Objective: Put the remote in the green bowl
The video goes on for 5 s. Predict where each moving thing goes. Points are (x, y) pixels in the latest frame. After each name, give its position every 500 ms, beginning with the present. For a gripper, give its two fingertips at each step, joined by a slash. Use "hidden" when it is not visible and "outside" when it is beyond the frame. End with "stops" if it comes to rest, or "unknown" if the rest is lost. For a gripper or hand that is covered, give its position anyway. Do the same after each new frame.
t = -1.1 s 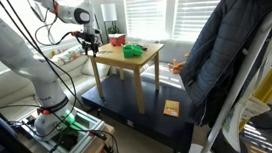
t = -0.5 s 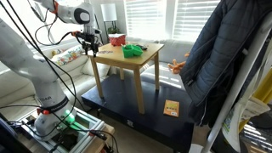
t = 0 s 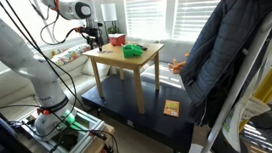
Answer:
black remote: (141, 47) (141, 47) (141, 47) (141, 47) (141, 47) (141, 47) (141, 47) (141, 47) (141, 47) (140, 44) (138, 41)
gripper: (101, 51)/(93, 50) (113, 38)/(104, 39) (127, 32)/(118, 34) (128, 32)/(118, 34) (135, 32)/(125, 34) (140, 36)/(131, 38) (142, 40)/(133, 42) (142, 43)/(133, 45) (142, 45)/(134, 47) (140, 46)/(136, 47) (139, 41)/(135, 42)

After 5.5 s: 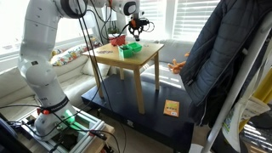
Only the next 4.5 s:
black remote: (137, 37) (133, 38) (130, 39) (127, 41) (126, 43) (125, 45) stops
gripper: (139, 37)/(135, 38) (138, 37)/(134, 38) (131, 38)/(127, 38) (128, 43)/(124, 43) (127, 46)/(122, 46) (125, 46)/(121, 45) (124, 44)/(120, 44) (126, 44)/(119, 44) (126, 38)/(116, 38) (125, 30)/(114, 30)

